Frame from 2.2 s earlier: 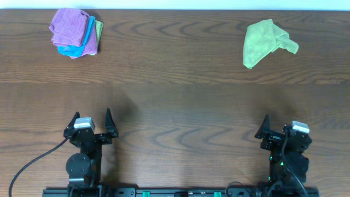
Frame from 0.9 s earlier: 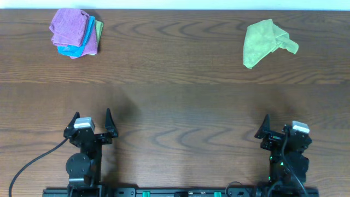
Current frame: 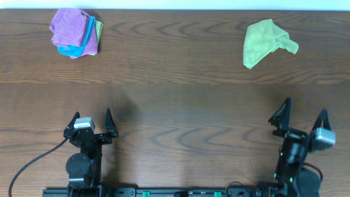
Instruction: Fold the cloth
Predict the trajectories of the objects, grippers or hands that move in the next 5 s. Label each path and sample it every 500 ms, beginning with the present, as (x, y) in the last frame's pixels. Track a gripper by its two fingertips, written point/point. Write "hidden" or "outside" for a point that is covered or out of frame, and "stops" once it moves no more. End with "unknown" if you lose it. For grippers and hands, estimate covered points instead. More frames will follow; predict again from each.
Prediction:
green cloth: (265, 42) (265, 42) (265, 42) (264, 41) (264, 41) (263, 39) (211, 46) (160, 62) (199, 53) (204, 47) (204, 47)
robot's right gripper: (288, 97)/(321, 107) (280, 34)/(308, 44) (257, 34)/(277, 44) (267, 39)/(281, 50) (265, 42)/(273, 50) (265, 33)/(265, 33) (195, 23)/(195, 23) (164, 43)/(164, 43) (209, 22)/(209, 22) (206, 20)/(206, 20) (215, 23)/(215, 23)

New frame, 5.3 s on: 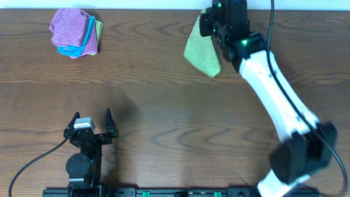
green cloth: (203, 47) (172, 78) (176, 87) (224, 61) (160, 86) (188, 90) (188, 90) (188, 90) (188, 90) (188, 90) (206, 80)
robot's right gripper: (206, 10)/(206, 10) (173, 50)/(173, 50) (191, 56)/(191, 56) (217, 35)/(217, 35) (155, 60)/(155, 60) (199, 56)/(226, 46) (210, 87)/(224, 84) (209, 86)/(220, 85) (216, 85)/(223, 85) (216, 86)/(216, 86) (237, 58)/(237, 58)

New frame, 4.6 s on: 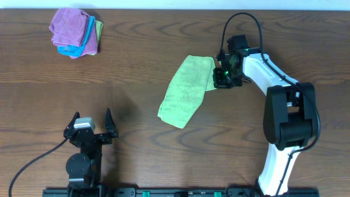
green cloth: (188, 90) (213, 78) (223, 75) (144, 92) (144, 92) (144, 92) (144, 94) (152, 97) (172, 101) stops
robot's right gripper: (216, 85)/(216, 85) (257, 47)/(257, 47) (189, 57)/(189, 57) (168, 75)/(186, 57) (153, 81)/(166, 69) (149, 84)/(159, 73) (159, 79)/(159, 79) (168, 78)/(168, 78) (170, 94)/(189, 77) (178, 88)/(193, 74) (185, 84)/(195, 73)

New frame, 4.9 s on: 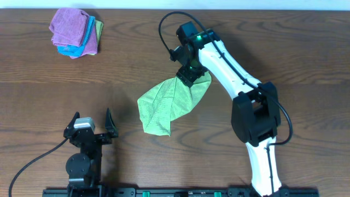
green cloth: (172, 101) (172, 101) (172, 101) (171, 104) (174, 109) (175, 110) (173, 110) (183, 122) stops
robot's left gripper: (79, 113)/(108, 110) (79, 113)/(108, 110) (79, 113)/(108, 110) (79, 113)/(108, 110) (79, 113)/(108, 110) (79, 113)/(108, 110) (79, 113)/(108, 109) (83, 108)/(112, 107) (95, 102)/(125, 110) (103, 101)/(130, 111) (139, 80)/(161, 92)
robot's right gripper: (185, 84)/(196, 72) (184, 85)/(194, 74) (183, 95)/(191, 83) (180, 94)/(180, 94) (191, 109)/(191, 109) (187, 105)/(187, 105) (188, 94)/(188, 94) (177, 118)/(196, 99) (150, 113)/(164, 89) (197, 91)/(230, 75) (240, 121)/(280, 116)

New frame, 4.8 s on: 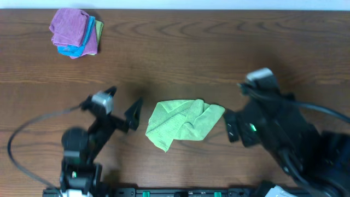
robot's left gripper: (117, 86)/(142, 97) (152, 77)/(174, 92) (158, 96)/(176, 113) (163, 93)/(178, 112) (161, 90)/(175, 109) (160, 91)/(173, 110) (163, 93)/(176, 112) (159, 85)/(173, 103) (153, 79)/(168, 97) (161, 90)/(165, 94) (168, 96)/(168, 96)
robot's right gripper: (226, 110)/(265, 98) (257, 125)/(298, 125) (263, 118)/(305, 121) (263, 118)/(305, 121) (262, 118)/(304, 121) (261, 119)/(303, 121) stops

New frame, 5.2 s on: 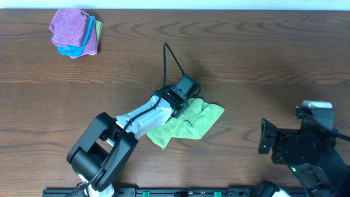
green cloth: (183, 119) (182, 119) (180, 113) (173, 95) (171, 94) (170, 93) (168, 93) (168, 93) (166, 91) stops
robot's left gripper: (172, 99)/(173, 99) (176, 97)/(176, 97) (174, 92)/(174, 92) (163, 73)/(163, 73) (161, 72)/(161, 73) (161, 73)/(161, 73) (161, 73)/(161, 73) (160, 72)/(160, 73) (154, 71)/(155, 71) stops
robot's right gripper: (260, 119)/(301, 121) (260, 119)/(301, 121) (260, 119)/(301, 121) (214, 106)/(246, 104) (192, 85)/(208, 83) (183, 87)/(189, 86) (183, 99)/(183, 99) (196, 112)/(196, 112) (202, 97)/(205, 97) (184, 86)/(194, 84) (184, 90)/(186, 89)

